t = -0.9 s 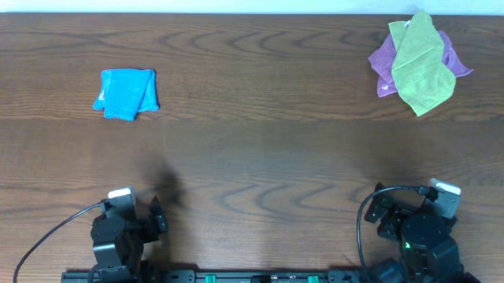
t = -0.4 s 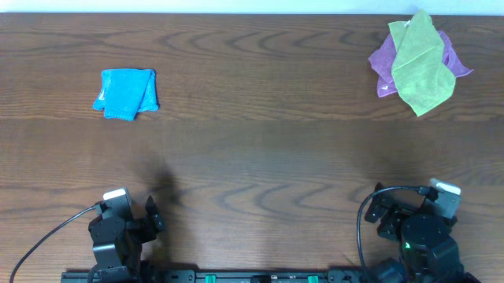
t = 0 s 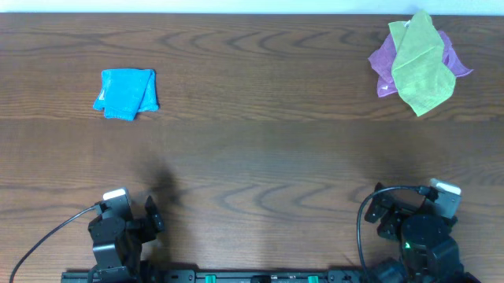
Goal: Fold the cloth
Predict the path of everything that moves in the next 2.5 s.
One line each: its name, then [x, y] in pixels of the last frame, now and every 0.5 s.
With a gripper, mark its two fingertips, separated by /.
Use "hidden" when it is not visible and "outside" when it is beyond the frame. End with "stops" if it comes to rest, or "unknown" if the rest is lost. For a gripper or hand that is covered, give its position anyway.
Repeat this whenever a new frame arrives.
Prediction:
robot's right gripper: [378, 185]/[423, 200] [376, 181]/[419, 194] [354, 195]/[395, 195] [351, 196]/[392, 192] stops

